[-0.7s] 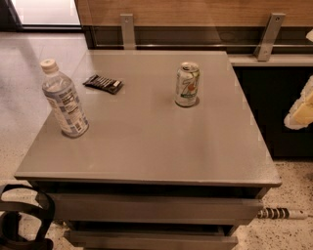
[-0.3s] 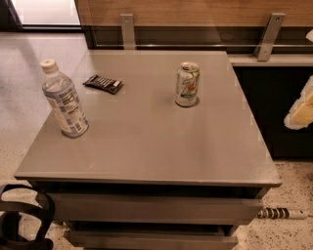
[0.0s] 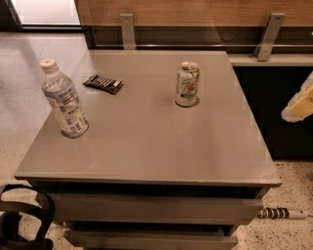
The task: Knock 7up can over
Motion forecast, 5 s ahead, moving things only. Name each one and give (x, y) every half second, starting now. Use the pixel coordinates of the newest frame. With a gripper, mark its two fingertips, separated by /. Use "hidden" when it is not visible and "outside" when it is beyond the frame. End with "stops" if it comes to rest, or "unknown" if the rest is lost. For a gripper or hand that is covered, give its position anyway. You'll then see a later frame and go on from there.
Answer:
robot gripper: (286, 116)/(311, 33) (260, 103)/(300, 37) (239, 94)/(281, 40) (220, 88)/(259, 44) (213, 85)/(250, 45) (203, 89)/(240, 51) (194, 93)/(230, 56) (187, 96)/(220, 61) (179, 100)/(210, 67) (178, 91)/(195, 71) (178, 89)/(191, 73)

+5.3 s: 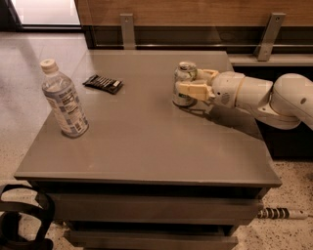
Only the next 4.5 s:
7up can: (185, 84) (185, 83) (190, 77) (198, 73) (203, 80) (202, 86) (196, 92) (191, 98) (189, 100) (189, 100)
robot gripper: (178, 87)/(189, 74) (178, 87)/(189, 74) (183, 81)/(193, 67) (190, 77)/(199, 63) (193, 83)/(202, 69) (191, 91)/(199, 77) (186, 98)/(194, 84) (181, 105)/(190, 91) (178, 107)/(187, 93) (178, 107)/(188, 93)

